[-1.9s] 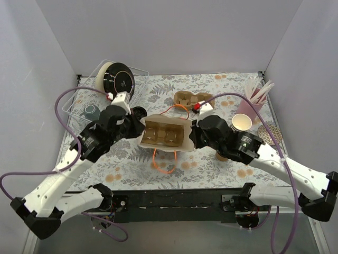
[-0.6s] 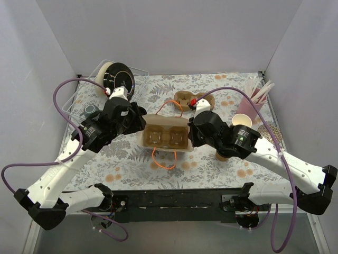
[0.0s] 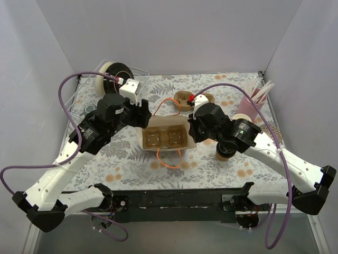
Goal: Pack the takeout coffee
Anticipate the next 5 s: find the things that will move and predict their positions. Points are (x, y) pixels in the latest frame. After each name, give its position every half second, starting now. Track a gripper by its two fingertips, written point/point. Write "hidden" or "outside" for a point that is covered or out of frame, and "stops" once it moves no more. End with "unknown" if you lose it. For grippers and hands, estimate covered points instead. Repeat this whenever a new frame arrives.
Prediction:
paper bag with orange handles: (166, 134) (168, 136) (169, 137) (169, 138) (159, 140) (156, 141) (154, 143) (152, 146) (151, 147) (152, 147) (154, 145)
brown cardboard cup carrier: (165, 137) (166, 138) (166, 140) (166, 143) (161, 142) (159, 137) (157, 139) (155, 144) (154, 148) (156, 149) (157, 149)
robot's left gripper: (136, 109)/(150, 113) (143, 109)/(154, 118) (146, 114)/(154, 122) (151, 124)/(152, 125) (149, 117)/(149, 118) (143, 114)/(144, 115) (142, 119)/(143, 120) (141, 122)/(141, 122) stops
robot's right gripper: (190, 132)/(190, 132) (192, 132)/(192, 132) (193, 130)/(193, 130) (191, 129)/(195, 127) (209, 121)/(222, 116) (214, 140)/(230, 136) (217, 149)/(234, 147) (221, 145)/(238, 144) stops

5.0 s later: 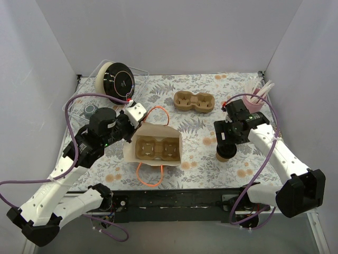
brown cardboard cup carrier: (157, 149) (157, 150) (158, 150) (159, 149) (159, 150) (159, 150) (159, 151) (161, 154) (162, 153) (161, 151) (160, 146)
brown coffee cup with black lid: (226, 151) (226, 151) (226, 151) (227, 151) (227, 151) (227, 146) (222, 127) (201, 108) (175, 128) (155, 144) hidden
robot's right gripper: (219, 145)/(236, 143) (220, 147)/(236, 145) (220, 148)/(237, 146) (221, 148)/(236, 146) (220, 148)/(236, 146) (222, 148)/(236, 146) (221, 122)/(237, 117) (209, 108)/(220, 96) (164, 143)/(170, 123) (158, 150)/(164, 130) (164, 147)/(166, 129)

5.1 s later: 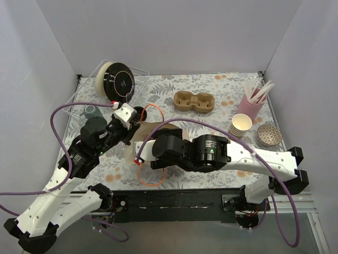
paper bag with orange handles: (156, 144) (158, 148) (159, 141) (159, 141) (162, 138) (162, 136) (164, 135) (166, 135) (167, 137) stops
brown cardboard cup carrier: (160, 145) hidden (161, 141) (162, 141) (165, 140) (164, 140) (165, 139) (166, 138) stops
robot's left gripper: (140, 124)/(140, 125) (140, 128)/(141, 129) (143, 121)/(143, 122) (148, 120)/(149, 121) (150, 122)/(151, 122) (146, 115)/(147, 116) (145, 113)/(146, 114) (147, 115)/(147, 115) (152, 120)/(153, 121) (153, 125)/(154, 126) (153, 126)/(154, 126)
robot's right gripper: (166, 150)/(166, 132) (173, 153)/(171, 137) (173, 144)/(172, 128) (174, 145)/(172, 130) (176, 143)/(176, 128) (173, 141)/(174, 126) (174, 137)/(175, 122) (178, 135)/(179, 121) stops

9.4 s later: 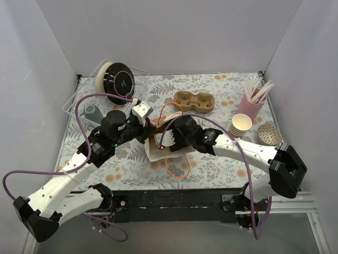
paper bag with orange handles: (168, 138) (171, 139) (174, 140) (175, 140) (176, 139) (176, 138) (175, 137) (172, 134) stops
brown cardboard cup carrier: (170, 137) (171, 140) (173, 142) (174, 144) (175, 145) (176, 144) (175, 142) (172, 140) stops
brown coffee cup with black lid: hidden hidden hidden hidden hidden hidden (183, 139) (179, 134) (176, 132) stops
robot's left gripper: (156, 127)/(157, 128) (157, 128)/(158, 129) (159, 127)/(159, 128) (160, 127)/(161, 127) (161, 127)/(161, 128) (162, 126)/(163, 127) (162, 123)/(163, 124) (160, 120)/(164, 123) (153, 109)/(167, 119) (138, 103)/(158, 112) (117, 127)/(137, 130)
robot's right gripper: (178, 136)/(176, 122) (182, 140)/(179, 123) (184, 145)/(180, 126) (183, 146)/(180, 127) (183, 145)/(180, 125) (181, 139)/(181, 119) (178, 128)/(183, 108) (176, 115)/(187, 96) (176, 91)/(195, 78) (209, 57)/(227, 55) (263, 92)/(270, 93)

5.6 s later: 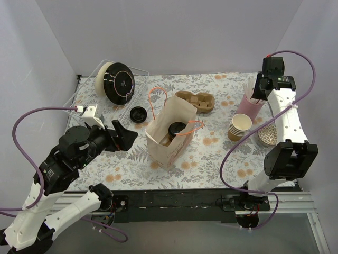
white wrapped straw: (258, 96) hidden hidden (259, 94) (278, 77) (230, 88) (203, 108) (190, 111) (177, 121) (170, 129) (166, 139)
robot's left gripper: (119, 131)/(138, 132) (118, 133)/(136, 133) (118, 133)/(136, 133) (119, 132)/(138, 133) (119, 133)/(138, 136) (111, 132)/(130, 137) (110, 130)/(130, 134) (111, 128)/(132, 132) (110, 128)/(131, 131) (108, 133)/(128, 135) (106, 135)/(125, 137)
robot's right gripper: (258, 98)/(266, 99) (256, 100)/(260, 100) (258, 101)/(258, 101) (265, 88)/(265, 88) (279, 78)/(279, 78) (252, 89)/(252, 89) (227, 115)/(227, 115) (208, 107)/(208, 107) (193, 113)/(193, 113) (179, 124)/(179, 124) (173, 132)/(179, 130)

